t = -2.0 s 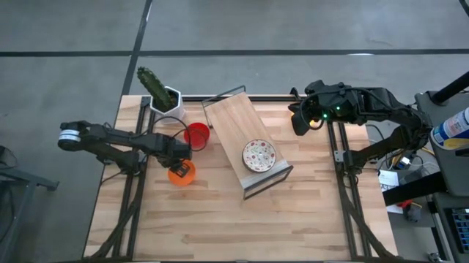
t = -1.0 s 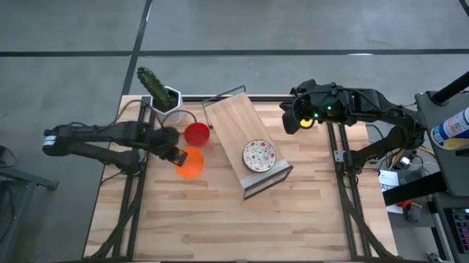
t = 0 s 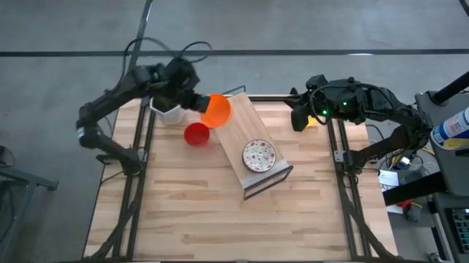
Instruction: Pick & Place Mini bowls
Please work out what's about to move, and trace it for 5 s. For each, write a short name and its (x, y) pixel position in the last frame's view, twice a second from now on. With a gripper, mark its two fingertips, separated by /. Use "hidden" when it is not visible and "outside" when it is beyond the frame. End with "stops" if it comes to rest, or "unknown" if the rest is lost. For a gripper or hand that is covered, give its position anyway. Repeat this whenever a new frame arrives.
orange bowl: (215, 110) (227, 110) (232, 112) stops
robot's left gripper: (205, 105)/(205, 105) (218, 102)/(218, 102) (221, 107)/(221, 107) (220, 108)/(221, 108) (220, 98)/(224, 100) (219, 85)/(222, 87) (211, 85)/(214, 87) (212, 88)/(215, 90) stops
robot's right gripper: (284, 100)/(285, 99) (284, 101)/(286, 99) (286, 97)/(287, 95) (287, 94)/(288, 93) (285, 95)/(287, 93) (287, 104)/(288, 103) (292, 111)/(298, 108) (296, 112)/(302, 110) (297, 121)/(302, 119) (298, 125)/(302, 122) (298, 129)/(302, 127)

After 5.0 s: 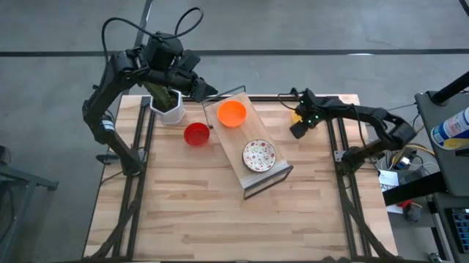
yellow bowl: (304, 116) (306, 113) (296, 95) (270, 93) (246, 96) (235, 105) (233, 111) stops
robot's left gripper: (213, 88)/(216, 90) (213, 88)/(216, 90) (213, 88)/(216, 91) (211, 90)/(214, 92) (210, 92)/(213, 95) (200, 87)/(204, 89) (194, 84)/(198, 86) (194, 85)/(198, 87) (193, 100)/(197, 103) (185, 124)/(188, 127) (188, 139)/(190, 143)
robot's right gripper: (298, 129)/(302, 127) (297, 120)/(297, 120) (290, 104)/(290, 104) (271, 103)/(271, 103) (248, 110)/(248, 110) (235, 115)/(235, 115) (235, 122)/(235, 122) (235, 127)/(234, 122) (235, 122)/(235, 113) (241, 103)/(242, 94) (242, 98)/(244, 90)

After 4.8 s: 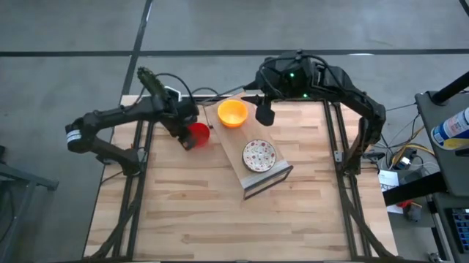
red bowl: (196, 134) (196, 134) (196, 134) (197, 134) (198, 132) (197, 132) (193, 132) (187, 133) (201, 122) (215, 112) (229, 101)
robot's left gripper: (187, 134)/(190, 138) (194, 140)/(196, 144) (197, 142)/(198, 146) (195, 143)/(195, 148) (196, 138)/(197, 143) (196, 136)/(197, 141) (197, 140)/(197, 142) (190, 144)/(190, 144) (195, 132)/(195, 132) (210, 108)/(210, 108) (230, 112)/(230, 112)
robot's right gripper: (243, 98)/(244, 90) (242, 98)/(243, 91) (242, 98)/(243, 91) (242, 99)/(243, 92) (242, 99)/(243, 92) (242, 99)/(243, 92) (242, 98)/(243, 92) (240, 95)/(241, 90) (240, 94)/(241, 90) (245, 91)/(246, 88) (249, 91)/(250, 89)

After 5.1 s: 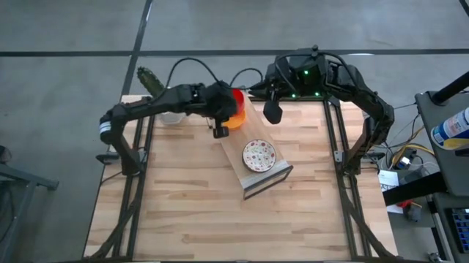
red bowl: (230, 102) (231, 109) stops
robot's left gripper: (231, 114)/(231, 114) (231, 121)/(231, 121) (230, 119)/(230, 123) (226, 114)/(226, 120) (229, 115)/(230, 120) (230, 117)/(231, 123) (230, 112)/(231, 117) (229, 111)/(231, 116) (226, 111)/(227, 111) (205, 99)/(205, 99) (188, 107)/(188, 107)
robot's right gripper: (250, 92)/(251, 89) (252, 93)/(253, 90) (252, 93)/(253, 90) (252, 93)/(253, 90) (252, 90)/(252, 87) (252, 91)/(253, 88) (252, 91)/(253, 88) (252, 91)/(253, 88) (254, 96)/(254, 96) (261, 100)/(261, 100) (281, 113)/(281, 113)

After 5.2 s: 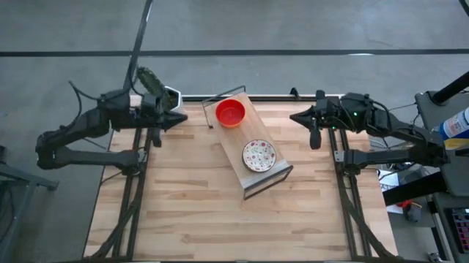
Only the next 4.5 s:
robot's left gripper: (186, 114)/(186, 114) (179, 130)/(179, 130) (178, 137)/(178, 137) (178, 141)/(178, 141) (182, 145)/(182, 145) stops
robot's right gripper: (288, 116)/(288, 116) (296, 132)/(296, 132) (303, 136)/(303, 136) (307, 139)/(307, 139) (298, 144)/(298, 144) (295, 146)/(295, 146) stops

